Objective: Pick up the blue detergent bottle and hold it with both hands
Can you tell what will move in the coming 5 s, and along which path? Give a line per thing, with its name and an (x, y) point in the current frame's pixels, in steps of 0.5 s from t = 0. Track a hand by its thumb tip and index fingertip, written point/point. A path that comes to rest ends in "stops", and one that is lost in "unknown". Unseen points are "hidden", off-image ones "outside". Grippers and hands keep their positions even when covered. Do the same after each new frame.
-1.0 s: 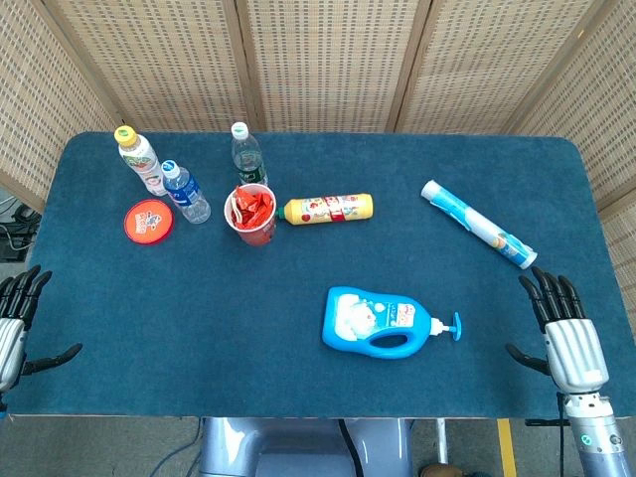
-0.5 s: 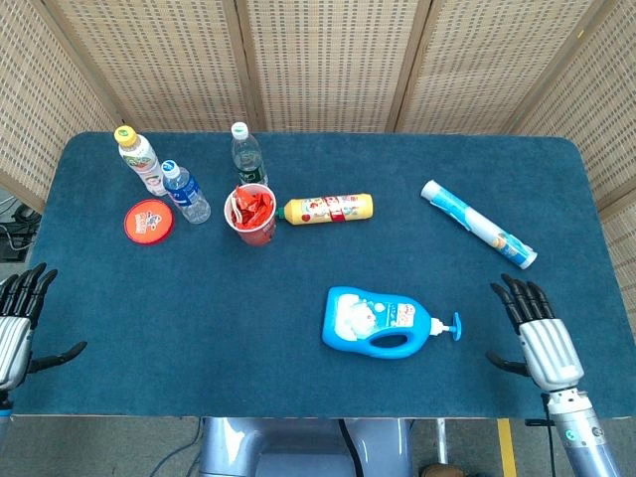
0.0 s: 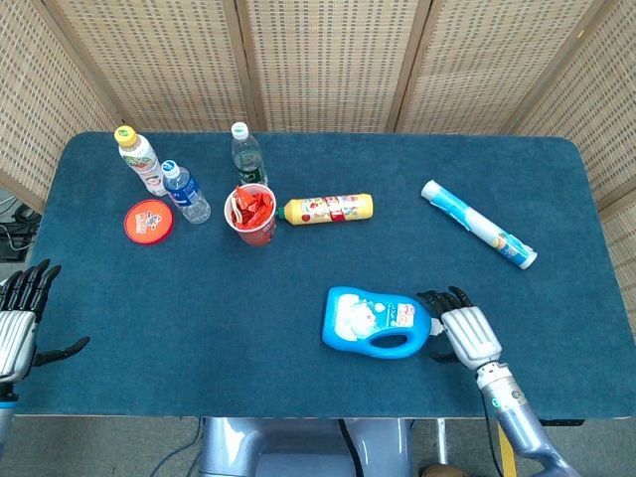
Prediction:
blue detergent bottle: (382, 323) (379, 317) (379, 307) (378, 305) (373, 300) (353, 299) (331, 281) (312, 237) (304, 236) (293, 244) (279, 254)
left robot hand: (89, 338)/(61, 265) (90, 336)/(63, 263) (92, 336)/(65, 263) (93, 335)/(66, 262) (96, 335)/(71, 262) (111, 327)/(91, 254) (145, 312)/(137, 238) (199, 302)/(204, 229) (257, 289)/(269, 223) (264, 290)/(279, 225) (269, 297)/(285, 234)
right robot hand: (429, 354)/(417, 294) (418, 344)/(411, 293) (424, 334)/(420, 289) (427, 325)/(425, 294) (424, 317)/(424, 290) (405, 310)/(403, 281) (384, 294)/(384, 264) (363, 265)/(370, 241) (353, 267)/(361, 244) (341, 275)/(349, 252) (329, 282)/(338, 259)

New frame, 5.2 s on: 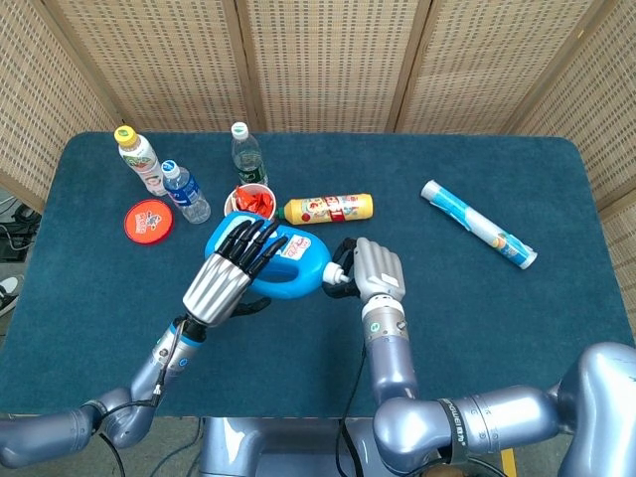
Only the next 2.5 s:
blue detergent bottle: (273, 257) (271, 257) (270, 255) (268, 265) (260, 267) (256, 265)
left robot hand: (270, 300)/(287, 237) (275, 296)/(292, 237) (271, 289)/(282, 252) (264, 286)/(273, 261) (258, 281)/(266, 257) (253, 275)/(260, 251)
right robot hand: (324, 285)/(333, 261) (323, 287)/(332, 262) (325, 288)/(333, 263) (327, 290)/(333, 265) (316, 289)/(334, 221) (331, 283)/(351, 203)

